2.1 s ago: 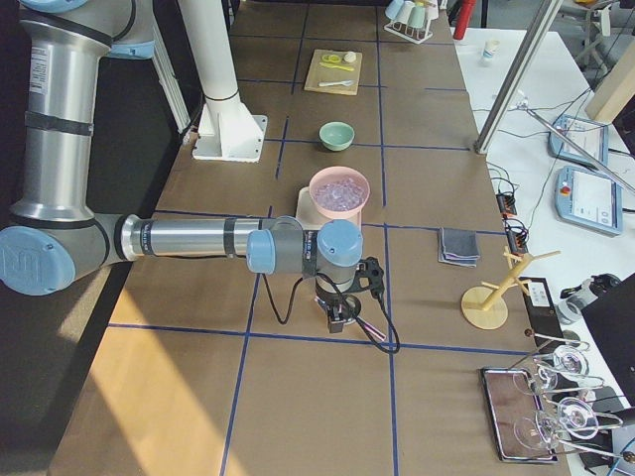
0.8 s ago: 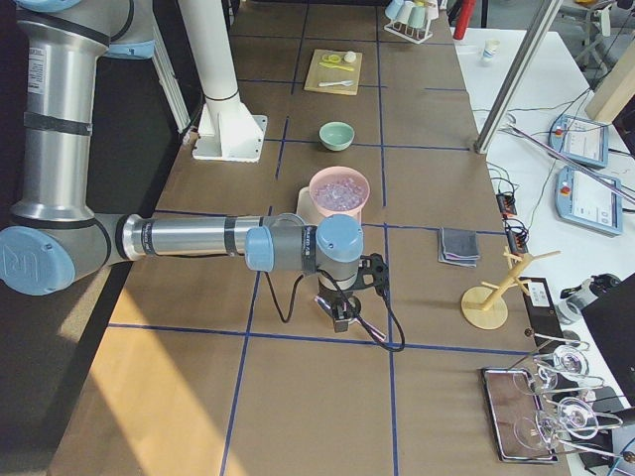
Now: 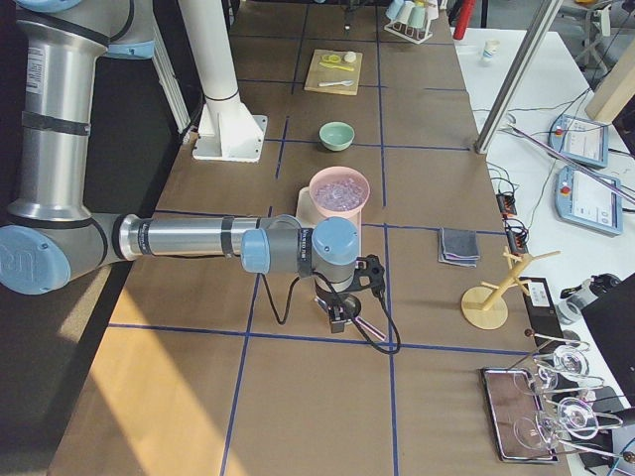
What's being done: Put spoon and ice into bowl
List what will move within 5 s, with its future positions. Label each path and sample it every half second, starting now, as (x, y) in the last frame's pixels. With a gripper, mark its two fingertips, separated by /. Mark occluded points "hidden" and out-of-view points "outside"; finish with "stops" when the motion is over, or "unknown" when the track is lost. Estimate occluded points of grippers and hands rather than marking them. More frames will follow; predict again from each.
white spoon: (336, 83) (336, 83) (336, 83) (336, 83) (336, 83) (336, 83) (336, 83) (335, 83) (333, 95) (330, 111) (328, 128)
robot's left gripper: (342, 31)/(341, 36) (334, 61)/(335, 70) (330, 73)/(331, 83) (329, 78)/(329, 88) (329, 79)/(329, 89) (330, 81)/(330, 90) (330, 86)/(330, 89) (328, 86)/(328, 87) (330, 97)/(330, 99) (328, 120)/(328, 122) (324, 127)/(324, 129)
robot's right gripper: (329, 291)/(335, 325) (330, 289)/(336, 323) (330, 288)/(337, 322) (330, 288)/(337, 322) (330, 288)/(337, 322) (330, 289)/(336, 322) (330, 289)/(336, 322) (330, 288)/(336, 322) (330, 283)/(336, 317) (330, 281)/(336, 314) (330, 277)/(337, 310)

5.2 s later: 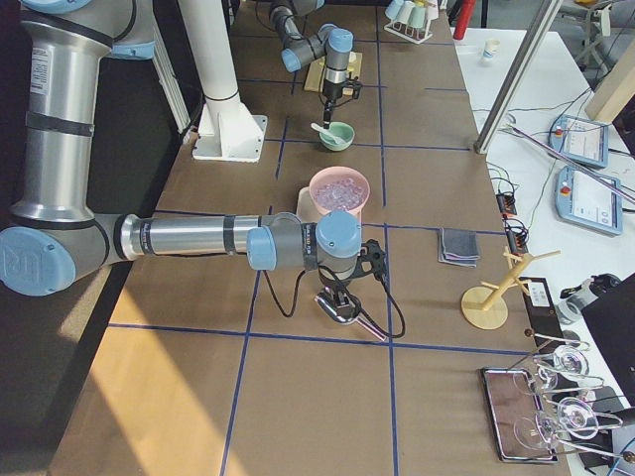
clear ice cube: (332, 196) hidden hidden (332, 196) (332, 196) (332, 196) (332, 196) (332, 196) (333, 193) (334, 181) (334, 155)
robot's left gripper: (325, 127)/(324, 130) (333, 115)/(331, 122) (337, 89)/(336, 95) (336, 77)/(336, 83) (336, 77)/(336, 83) (336, 77)/(335, 83) (336, 77)/(335, 83) (336, 77)/(335, 82) (336, 76)/(336, 82) (337, 75)/(336, 80) (341, 65)/(341, 70)
robot's right gripper: (330, 274)/(338, 307) (335, 239)/(340, 270) (347, 191)/(345, 217) (342, 178)/(339, 199) (336, 179)/(334, 200) (334, 181)/(332, 200) (334, 183)/(333, 200) (335, 186)/(334, 200) (335, 190)/(335, 196) (337, 178)/(337, 184) (336, 135)/(335, 141)

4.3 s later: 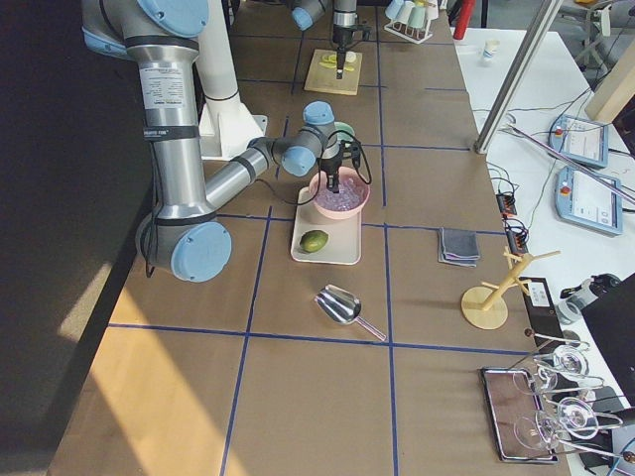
clear ice cube: (333, 190) (334, 164) (335, 138) (335, 127) (334, 130) hidden hidden hidden hidden (336, 141) (336, 141)
robot's left gripper: (336, 76)/(336, 82) (338, 70)/(338, 75) (346, 59)/(346, 64) (347, 57)/(347, 62) (347, 57)/(347, 62) (347, 54)/(348, 60) (354, 34)/(353, 40) (364, 1)/(360, 9) outside outside outside
robot's right gripper: (337, 186)/(336, 192) (339, 149)/(339, 155) (336, 122)/(334, 127) (338, 122)/(336, 128) (336, 127)/(335, 132) (339, 117)/(334, 133) (354, 123)/(348, 145) (358, 169)/(357, 195) (348, 216)/(353, 245) (343, 255)/(350, 286) (332, 274)/(337, 306)

